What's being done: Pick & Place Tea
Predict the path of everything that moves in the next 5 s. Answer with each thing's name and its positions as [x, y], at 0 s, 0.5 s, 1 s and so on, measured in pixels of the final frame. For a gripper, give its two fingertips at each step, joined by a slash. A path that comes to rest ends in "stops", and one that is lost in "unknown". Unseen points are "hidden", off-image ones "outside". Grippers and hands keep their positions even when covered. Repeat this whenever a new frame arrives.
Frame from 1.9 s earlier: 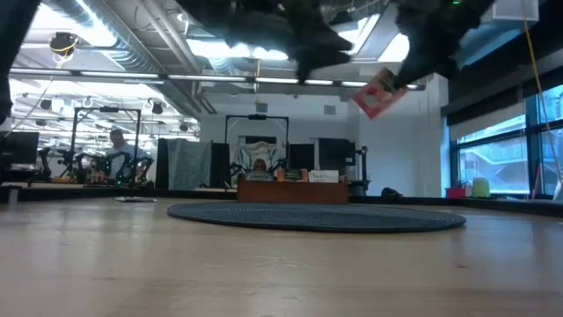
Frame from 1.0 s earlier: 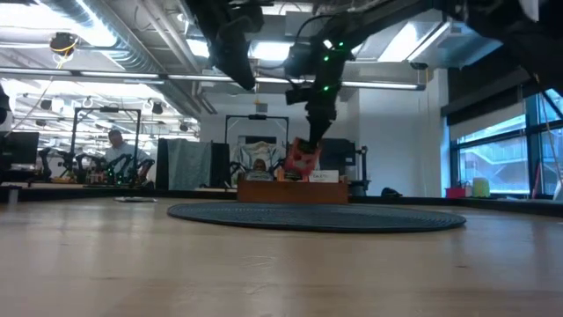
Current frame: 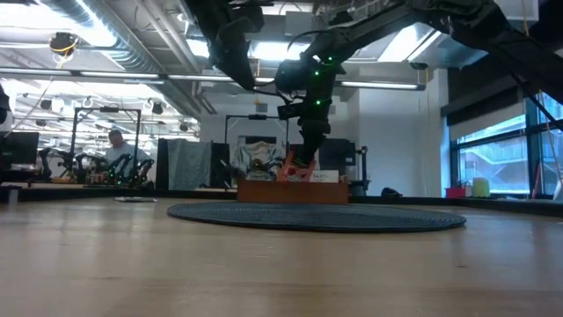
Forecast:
robot's left gripper: [248, 89]/[251, 87] [248, 89]/[251, 87] [243, 117]/[247, 115] [243, 112]/[247, 110] [243, 112]/[247, 110] [243, 112]/[247, 110] [243, 112]/[248, 110] [243, 112]/[248, 110] [246, 111]/[250, 108] [249, 108]/[254, 105] [250, 108]/[254, 105]
robot's right gripper: [308, 163]/[308, 163] [300, 160]/[301, 159] [295, 130]/[298, 133] [291, 164]/[294, 165] [282, 166]/[285, 167] [275, 152]/[280, 155] [281, 159]/[288, 163] [289, 154]/[297, 155] [309, 148]/[318, 149] [290, 144]/[297, 148] [287, 155]/[294, 159]

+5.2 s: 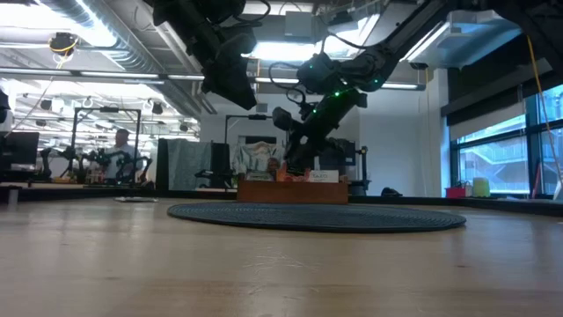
black foil tea packet: [135, 200] [135, 200] [135, 200] [135, 200] [135, 200] [135, 200] [135, 200] [138, 200] [136, 204] [99, 214] [55, 222]
robot's left gripper: [250, 108]/[254, 105] [250, 108]/[254, 105] [250, 108]/[254, 105] [250, 108]/[254, 105] [249, 108]/[253, 105] [180, 145]/[186, 144] [137, 179]/[145, 181] [120, 204]/[128, 207] [114, 213]/[123, 214] [60, 216]/[69, 209] [96, 160]/[95, 141]
robot's right gripper: [286, 160]/[293, 163] [282, 171]/[290, 175] [292, 177]/[299, 179] [288, 182]/[295, 184] [303, 116]/[310, 119] [340, 86]/[346, 89] [314, 118]/[320, 120] [289, 118]/[295, 122] [282, 112]/[288, 117] [277, 105]/[283, 110] [260, 83]/[266, 91]

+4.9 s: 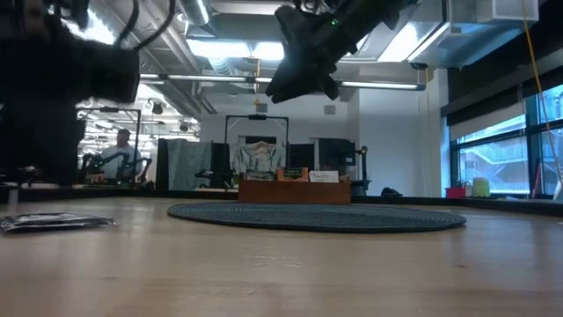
black foil tea packet: [55, 222] [55, 222] [58, 222] [82, 221] [105, 221] [123, 223] [138, 225] [135, 221] [154, 220] [157, 220] [159, 222]
robot's left gripper: [72, 185]/[74, 169] [51, 186]/[46, 180] [42, 209]/[31, 207] [64, 232]/[55, 230] [96, 220]/[91, 217] [107, 216]/[103, 212] [122, 212]/[119, 206] [112, 218]/[108, 212] [122, 250]/[117, 244] [122, 250]/[117, 245] [127, 249]/[123, 244]
robot's right gripper: [269, 95]/[275, 101] [223, 60]/[230, 71] [187, 140]/[198, 153] [169, 148]/[181, 166] [186, 173]/[201, 192] [191, 203]/[207, 220] [186, 201]/[201, 218] [160, 158]/[172, 173] [164, 155]/[178, 170] [203, 189]/[245, 223] [205, 199]/[243, 232]

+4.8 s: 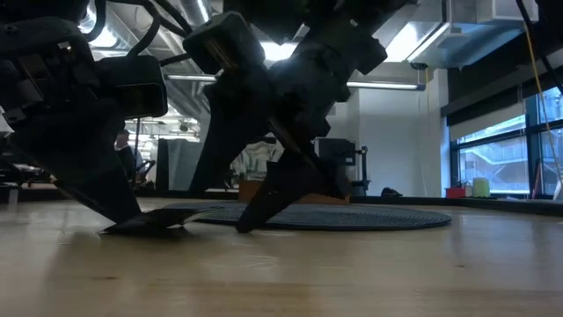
black foil tea packet: [157, 220] [164, 225] [171, 225] hidden hidden hidden hidden hidden hidden hidden hidden
robot's left gripper: [126, 250]/[121, 244] [130, 248]/[126, 242] [142, 224]/[134, 223] [205, 52]/[202, 49] [208, 19]/[205, 21] [209, 8]/[203, 30] [210, 2]/[205, 24] [209, 1]/[204, 23] [209, 4]/[206, 17] outside/[210, 1] outside
robot's right gripper: [205, 195]/[251, 233] [215, 211]/[233, 227] [234, 203]/[235, 204] [292, 68]/[292, 68] [262, 25]/[262, 27] [252, 7]/[253, 8] outside outside outside outside outside

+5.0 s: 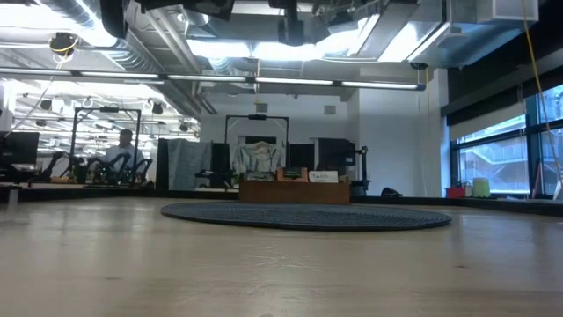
black foil tea packet: hidden hidden hidden hidden [264, 95] [265, 105] [265, 106] [266, 109] [265, 125] [263, 160] [261, 180]
robot's left gripper: outside outside [236, 28]/[236, 27] [246, 65]/[246, 64] [261, 101]/[261, 100] [262, 107]/[262, 107] [261, 107]/[261, 107] [259, 111]/[259, 106] [247, 109]/[246, 100] stops
robot's right gripper: outside outside outside [260, 15]/[262, 20] [274, 49]/[276, 57] [268, 86]/[268, 94] [269, 93]/[269, 94] [272, 98]/[272, 98] [267, 116]/[267, 116] [264, 163]/[264, 163] [263, 169]/[263, 169]

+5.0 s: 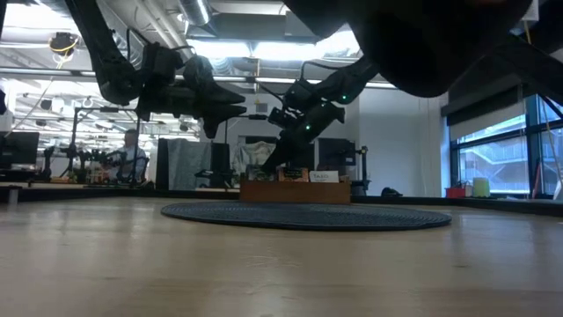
white and orange Tazo tea packet: hidden hidden hidden hidden hidden hidden [560, 226] [560, 224] [560, 224] [559, 226] [496, 229]
robot's left gripper: [247, 109]/[246, 100] [248, 108]/[246, 100] [288, 78]/[285, 70] [334, 62]/[334, 50] [364, 90]/[366, 78] [365, 96]/[368, 84] stops
robot's right gripper: [263, 169]/[263, 169] [268, 146]/[270, 146] [324, 80]/[327, 88] [422, 91]/[428, 105] [506, 153]/[514, 162] outside outside [513, 199]/[524, 207] outside outside [482, 234]/[485, 242]

